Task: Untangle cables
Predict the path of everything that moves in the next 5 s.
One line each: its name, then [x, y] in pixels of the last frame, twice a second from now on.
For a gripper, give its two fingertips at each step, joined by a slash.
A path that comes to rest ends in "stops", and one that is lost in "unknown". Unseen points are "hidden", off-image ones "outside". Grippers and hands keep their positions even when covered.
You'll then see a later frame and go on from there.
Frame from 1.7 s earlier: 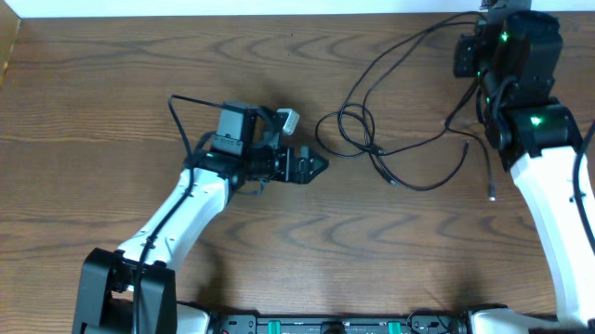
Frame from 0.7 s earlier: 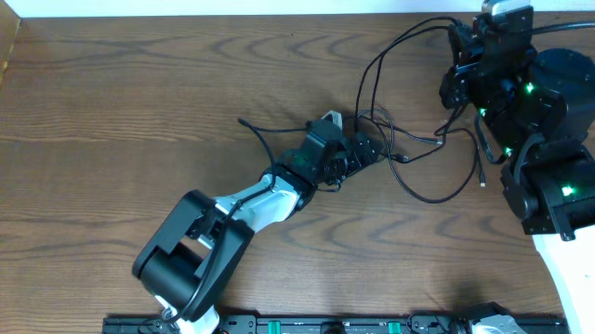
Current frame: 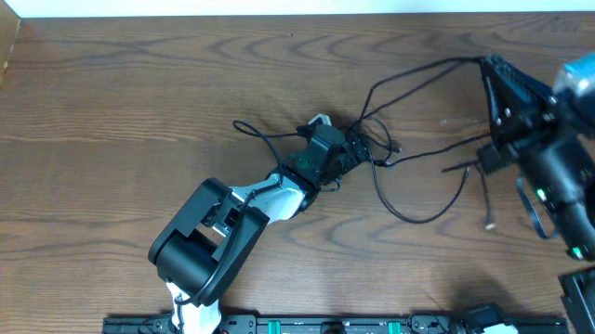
short black cable: [435, 130] [440, 125] [445, 120] [432, 132] [408, 158] [407, 161] [409, 149] [414, 119] [420, 95] [430, 81] [428, 90]
long black cable: [406, 139] [392, 145] [377, 150] [359, 175] [346, 209] [346, 209] [345, 209] [343, 211] [342, 212] stops
left gripper: [366, 141]/[369, 145] [340, 144]/[342, 148] [313, 147]/[315, 151] [292, 145]/[293, 149] [284, 137]/[284, 141] [284, 136]/[284, 140] [282, 139]/[283, 143] [278, 146]/[279, 150] [277, 151]/[277, 154] stops
right gripper: [481, 61]/[484, 58] [501, 53]/[504, 49] [521, 44]/[524, 40] [492, 65]/[494, 59] [411, 111]/[411, 103] [362, 127]/[363, 123] [345, 122]/[346, 118] [379, 80]/[380, 75] [416, 44]/[418, 40] [460, 18]/[462, 13] [466, 33]/[468, 28]

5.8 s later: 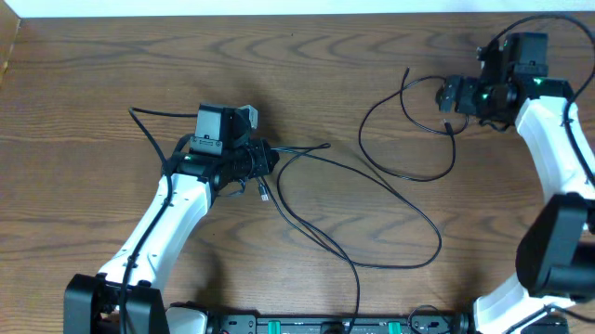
short black cable: [414, 128] [404, 105] [394, 82] [397, 69] [407, 62] stops
left gripper: [278, 152]/[279, 156] [284, 151]/[285, 155] [290, 151]/[291, 155] [292, 150]/[293, 155] [292, 150]/[293, 155] [292, 153]/[293, 157] [287, 181]/[287, 186] [293, 206]/[291, 212] [283, 190]/[282, 195] [258, 167]/[259, 171] [244, 159]/[247, 161]
right gripper: [437, 101]/[438, 96] [429, 98]/[430, 92] [421, 94]/[422, 89] [416, 94]/[417, 87] [413, 96]/[415, 87] [364, 138]/[363, 131] [338, 180]/[342, 169] [332, 168]/[331, 161] [327, 173]/[328, 166] [323, 186]/[327, 180] [314, 201]/[318, 194]

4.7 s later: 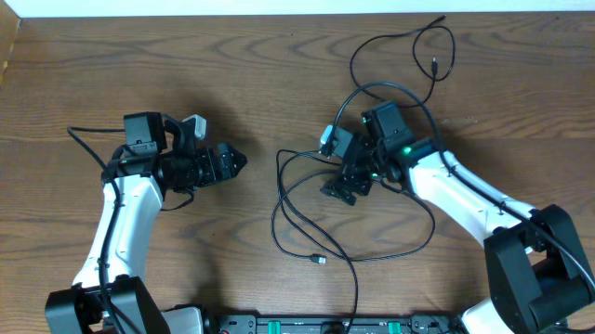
long black cable: [335, 218] [335, 220] [336, 230] [338, 241] [338, 245] [341, 246] [392, 219] [455, 184] [498, 159] [509, 154] [509, 160]
left gripper: [244, 159]/[247, 161] [244, 159]/[247, 161] [242, 160]/[244, 163] [239, 161]/[241, 165] [237, 164]/[239, 168] [237, 170]/[239, 173] stops
right gripper: [322, 192]/[326, 186] [309, 207]/[312, 200] [305, 225]/[309, 219] [302, 244]/[306, 238] [297, 268]/[300, 264] [311, 240]/[313, 237] [381, 199]/[384, 196] [466, 158]/[468, 155] [522, 138]/[524, 135] [540, 136]/[542, 132] [540, 128]/[543, 120]

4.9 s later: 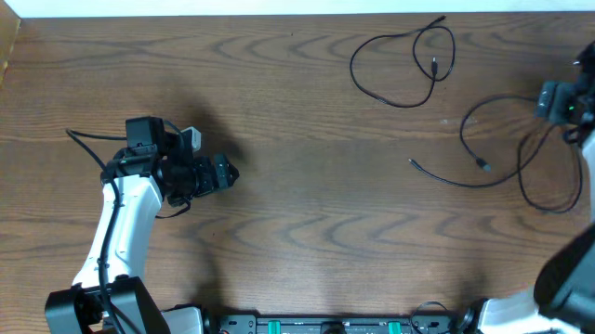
long black cable: [511, 156] [502, 176] [502, 178] [495, 186] [489, 182] [489, 182] [501, 149] stops
right gripper: [549, 121]/[550, 115] [507, 160]/[513, 141] [541, 206]/[507, 160] [525, 195]/[521, 141] [502, 206]/[506, 156] [530, 195]/[528, 142] [545, 147]/[521, 98] [581, 145]/[567, 117] [552, 168]/[547, 132] [537, 172]/[534, 139] [507, 175]/[509, 139]

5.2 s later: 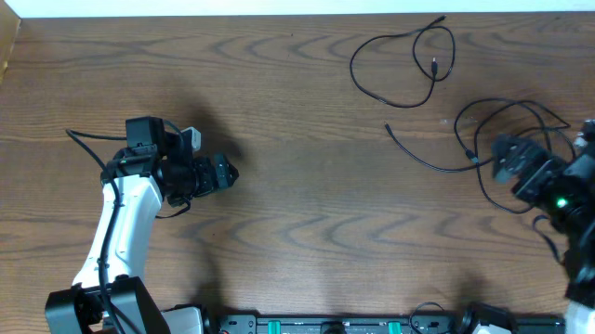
right gripper: [497, 176]/[500, 139] [458, 161]/[510, 160] [445, 178]/[498, 169] [450, 176]/[500, 173] [451, 177]/[500, 180] [450, 180]/[503, 184] [446, 182]/[503, 183] stops

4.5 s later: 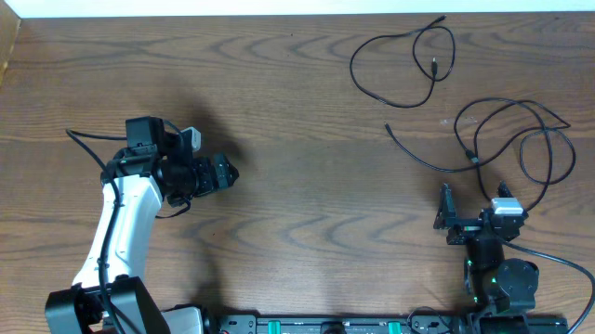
left gripper: [237, 172]/[239, 174] [234, 170]/[237, 173] [219, 167]/[232, 168] [199, 197]/[232, 185] [198, 192]/[238, 192] [196, 187]/[244, 199] [178, 185]/[228, 187] [168, 186]/[220, 185] stops

